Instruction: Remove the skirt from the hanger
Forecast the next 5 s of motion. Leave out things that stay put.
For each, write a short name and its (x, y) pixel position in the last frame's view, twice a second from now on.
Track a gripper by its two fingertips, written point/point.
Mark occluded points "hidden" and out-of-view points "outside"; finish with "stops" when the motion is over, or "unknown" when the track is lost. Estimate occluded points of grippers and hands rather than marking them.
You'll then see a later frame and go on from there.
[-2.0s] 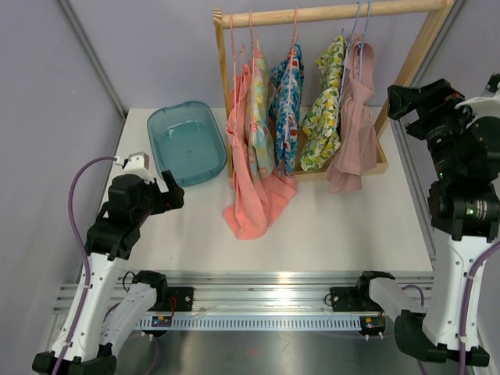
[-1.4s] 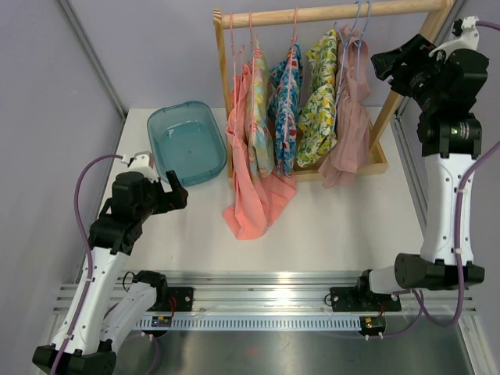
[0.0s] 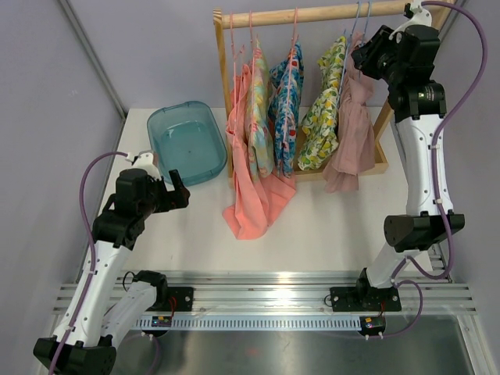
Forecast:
dusty pink ruffled skirt: (352, 122) (348, 120) (362, 121) (369, 152) (365, 171) (371, 182) (373, 179) (366, 198) (361, 213) (314, 205) (256, 191)
lemon print skirt: (322, 109) (319, 107) (327, 112) (332, 114) (327, 112) (332, 115) (324, 107) (328, 110) (329, 110) (333, 107) (336, 107)
blue wire hanger: (360, 59) (359, 58) (384, 61) (396, 96) (398, 127) (399, 136) (399, 136) (395, 155) (392, 168) (382, 218) (369, 254)
robot's left gripper: (161, 196)/(189, 192) (162, 196)/(189, 193) (161, 196)/(189, 192) (213, 142)/(244, 152) (329, 204)/(354, 231) (350, 209)/(375, 238) (362, 233)/(362, 233) (345, 298)/(345, 298) (344, 316)/(344, 316) (321, 236)/(321, 236) (193, 116)/(193, 116)
robot's right gripper: (353, 54)/(361, 57) (353, 57)/(354, 57) (369, 56)/(369, 56) (395, 87)/(395, 87) (385, 126)/(385, 126) (391, 131)/(391, 131) (393, 131)/(393, 131) (392, 142)/(392, 142) (392, 146)/(392, 146) (362, 176)/(362, 176) (358, 239)/(358, 239)

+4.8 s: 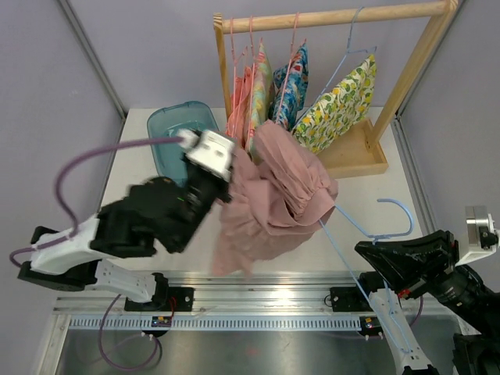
dusty pink ruffled skirt: (273, 199) (219, 174) (209, 156) (195, 151) (180, 146) stops
lemon print skirt: (337, 107) (334, 108) (331, 109) (329, 111) (327, 112) (334, 113) (328, 112) (330, 116) (328, 114) stops
blue wire hanger: (373, 262) (360, 239) (372, 219) (387, 196) (402, 173) (394, 95) (391, 66) (392, 64) stops
robot's left gripper: (237, 149)/(237, 149) (155, 37)/(155, 37) (139, 19)/(139, 19) (159, 73)/(186, 69) (139, 110)/(168, 99) (152, 195)/(182, 190) (154, 199)/(183, 195) (156, 200)/(185, 196) (160, 200)/(190, 198) (161, 200)/(190, 199) (160, 204)/(189, 203)
robot's right gripper: (360, 239)/(360, 239) (356, 229)/(356, 229) (358, 231)/(358, 231) (366, 232)/(366, 232) (397, 158)/(397, 158) (387, 69)/(387, 69) (400, 46)/(400, 46) (394, 54)/(394, 54) (387, 45)/(387, 45) (391, 64)/(418, 80) (341, 53)/(368, 57)

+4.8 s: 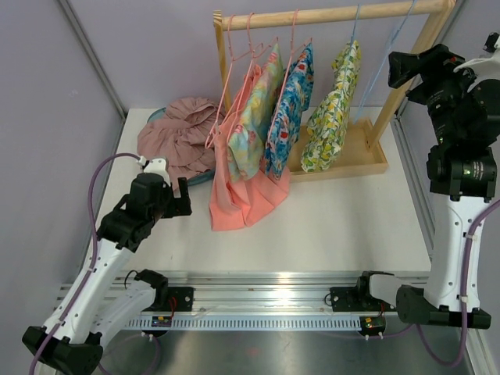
lemon print skirt: (331, 112) (320, 109) (325, 109) (330, 127) (335, 147) (340, 159) (344, 165) (315, 195) (315, 236) (302, 239) (284, 236)
blue wire hanger: (384, 61) (402, 61) (395, 59) (395, 58) (395, 57) (394, 58) (395, 61) (391, 60) stops
blue wire hanger: (349, 66) (340, 65) (344, 64) (355, 88) (367, 113) (375, 128) (376, 136) (377, 99) (352, 74) (341, 65) (336, 66)
robot's left gripper: (160, 202)/(189, 201) (159, 204)/(189, 202) (160, 204)/(190, 202) (163, 201)/(193, 200) (283, 186)/(310, 210) (313, 198)/(336, 222) (331, 212)/(331, 212) (300, 266)/(300, 266) (298, 285)/(298, 285) (300, 285)/(300, 285) (273, 246)/(273, 246)
robot's right gripper: (391, 54)/(420, 65) (322, 83)/(345, 88) (333, 89)/(333, 89) (348, 79)/(348, 79) (351, 133)/(351, 133) (361, 149)/(361, 149) (362, 154)/(362, 154) (363, 123)/(363, 123) (341, 92)/(341, 92) (323, 81)/(323, 81) (322, 96)/(345, 108)

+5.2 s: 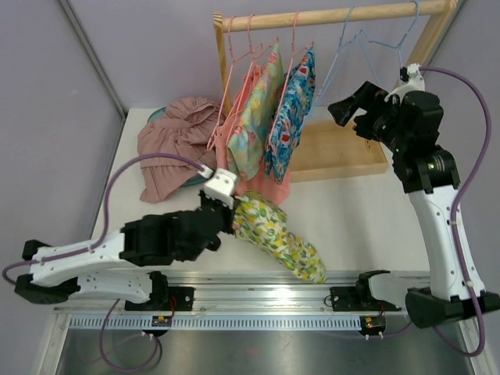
lemon print skirt: (277, 235) (188, 172) (182, 129) stops
blue floral skirt: (289, 114) (288, 112) (287, 112) (287, 112) (286, 112) (285, 112) (290, 107) (301, 105) (317, 123) (326, 137) (330, 147)
blue wire hanger: (334, 66) (338, 68) (334, 68) (333, 67) (334, 67) (334, 67) (340, 68) (344, 71) (347, 70) (347, 66) (346, 63)
pink wire hanger: (289, 76) (289, 75) (288, 75) (288, 75) (288, 75) (287, 75) (287, 76) (307, 76) (332, 95) (344, 111) (346, 120)
robot's left gripper: (239, 201)/(239, 201) (164, 90)/(164, 90) (176, 48)/(179, 48) (153, 133)/(183, 128) (150, 202)/(180, 198) (149, 203)/(179, 198) (150, 203)/(179, 198) (175, 183)/(205, 187) (267, 182)/(295, 203) (287, 192)/(313, 217) (302, 192)/(314, 200)
robot's right gripper: (331, 107)/(355, 118) (344, 142)/(369, 150) (334, 168)/(357, 175) (334, 133)/(355, 130) (294, 95)/(314, 101) (272, 77)/(294, 82) (271, 87)/(271, 87) (287, 85)/(287, 85) (310, 105)/(310, 105) (320, 115)/(320, 115) (321, 127)/(321, 127)

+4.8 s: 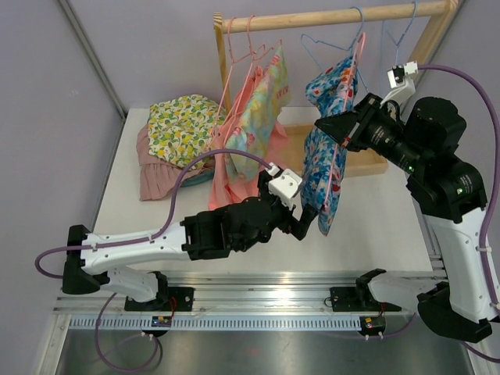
blue floral skirt: (328, 143) (333, 155) (334, 181) (326, 213) (322, 230) (322, 230) (315, 231) (240, 223) (188, 187) (172, 129) (176, 132)
pink wire hanger: (344, 117) (349, 125) (353, 125) (322, 102) (295, 70) (305, 64) (308, 66) (318, 71) stops
robot's left gripper: (288, 189)/(316, 210) (309, 204)/(310, 205) (305, 233)/(306, 233) (294, 245)/(294, 245) (290, 247)/(290, 247) (290, 247)/(290, 247) (285, 242)/(285, 242) (225, 180)/(225, 180) (172, 105)/(172, 105) (149, 37)/(149, 37) (158, 86)/(185, 80)
robot's right gripper: (318, 121)/(318, 121) (324, 129)/(324, 129) (325, 131)/(325, 131) (311, 115)/(311, 115) (271, 84)/(271, 84) (285, 76)/(285, 76) (308, 82)/(329, 94) (347, 87)/(351, 92) (412, 93)/(397, 91) (381, 84)/(375, 92) (349, 98)/(367, 100)

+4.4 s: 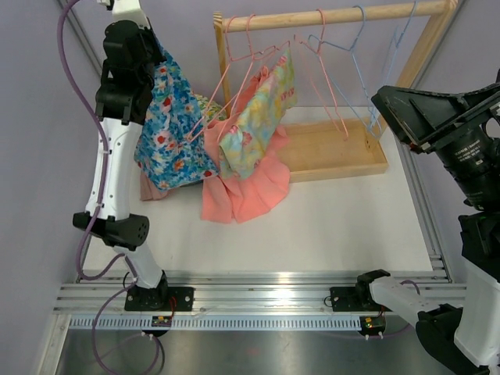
blue floral skirt: (172, 129) (176, 132) (179, 135) stops
pastel floral skirt: (257, 119) (255, 118) (253, 117) (252, 116) (254, 116) (263, 118) (279, 135) (296, 150) (269, 135) (310, 144) (307, 149)
coral skirt: (245, 159) (245, 159) (245, 159) (245, 159) (245, 159) (247, 165) (254, 180) (261, 194) (262, 194) (260, 192) (259, 191)
blue wire hanger: (348, 69) (347, 69) (347, 69) (347, 69) (348, 70) (346, 71) (351, 78) (356, 84) (348, 77) (355, 77) (355, 76)
pink wire hanger: (322, 74) (319, 74) (316, 74) (314, 74) (314, 74) (313, 76) (318, 87) (323, 98) (318, 90) (336, 86) (333, 86)
pink wire hanger: (251, 77) (250, 77) (250, 77) (250, 77) (250, 77) (255, 84) (273, 101) (288, 116) (274, 95) (300, 108) (305, 116)
pink wire hanger: (228, 79) (229, 80) (229, 82) (230, 83) (230, 83) (232, 88) (239, 107) (244, 125) (238, 114) stops
wooden clothes rack: (324, 95) (324, 95) (324, 95) (324, 95) (324, 95) (324, 97) (326, 106) (327, 114) (323, 112) stops
robot's left gripper: (147, 38)/(148, 38) (157, 79)/(184, 74) (156, 125)/(187, 117) (154, 199)/(185, 196) (156, 199)/(187, 197) (158, 199)/(189, 197) (208, 179)/(235, 193) (241, 183)/(266, 203) (216, 169)/(245, 188) (217, 147)/(243, 176) (274, 195)/(293, 226)
robot's right gripper: (381, 84)/(375, 92) (352, 102)/(368, 104) (283, 100)/(309, 104) (238, 85)/(262, 87) (235, 90)/(238, 90) (249, 95)/(249, 95) (280, 116)/(280, 116) (274, 119)/(274, 119) (258, 99)/(258, 99) (287, 114)/(287, 114) (289, 123)/(289, 123)

